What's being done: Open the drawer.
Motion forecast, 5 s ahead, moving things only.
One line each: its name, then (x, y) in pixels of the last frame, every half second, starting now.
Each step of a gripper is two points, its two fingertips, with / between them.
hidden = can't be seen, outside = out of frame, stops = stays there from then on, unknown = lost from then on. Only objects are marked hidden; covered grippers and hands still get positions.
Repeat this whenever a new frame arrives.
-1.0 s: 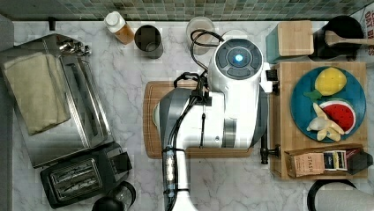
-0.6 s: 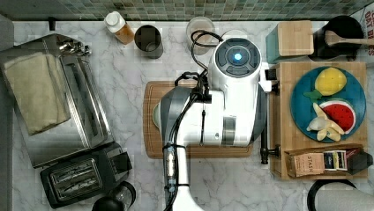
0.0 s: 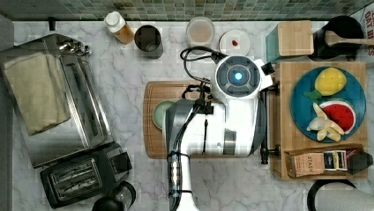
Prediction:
gripper: (241, 100)/(214, 89) (255, 101)/(228, 100) (273, 113)/(246, 112) (288, 117)/(261, 114) (282, 119)/(255, 116) (278, 118)/(253, 114) (278, 116)/(253, 111) (269, 117)/(245, 114) (269, 115)/(246, 113) (268, 119)/(245, 116) (267, 119)/(244, 115)

